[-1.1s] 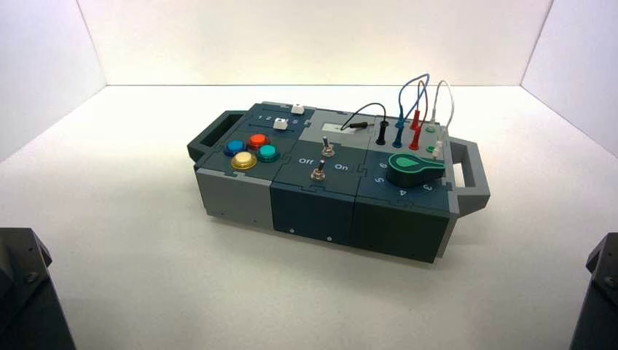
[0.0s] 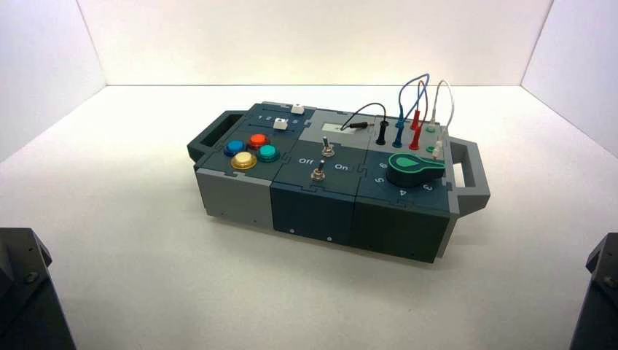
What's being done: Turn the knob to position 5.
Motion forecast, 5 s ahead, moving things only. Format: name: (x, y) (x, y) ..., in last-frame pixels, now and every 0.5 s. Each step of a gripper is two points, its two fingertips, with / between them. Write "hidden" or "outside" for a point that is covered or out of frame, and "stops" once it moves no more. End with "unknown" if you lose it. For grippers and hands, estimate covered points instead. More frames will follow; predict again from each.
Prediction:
robot's left gripper: outside outside outside outside outside outside (165, 6)/(165, 6) (178, 40)/(178, 40) (183, 42)/(183, 42) stops
robot's right gripper: outside outside outside (533, 11)/(533, 11) (514, 61)/(514, 61) (482, 90)/(483, 90) (485, 92)/(485, 92) (484, 114)/(484, 114) (477, 140)/(477, 140) (463, 152)/(463, 152) (444, 150)/(445, 150)

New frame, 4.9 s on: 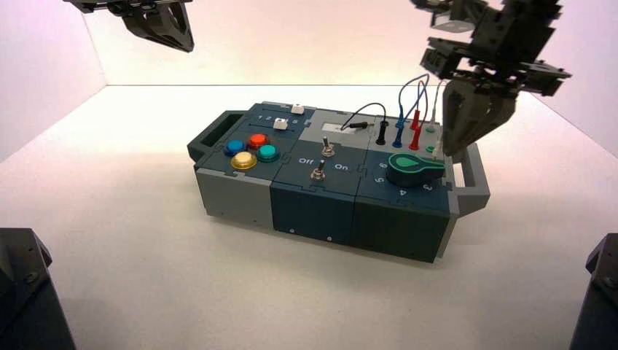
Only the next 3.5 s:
green rotary knob: (412, 170) (412, 171) (408, 172) (405, 173) (404, 173) (401, 171) stops
robot's right gripper: (453, 146)/(453, 146) (437, 153)/(437, 153) (434, 170)/(434, 170) (419, 177)/(419, 177) (405, 176)/(405, 176) (394, 174)/(394, 174) (390, 172)/(390, 172) (379, 144)/(379, 144)

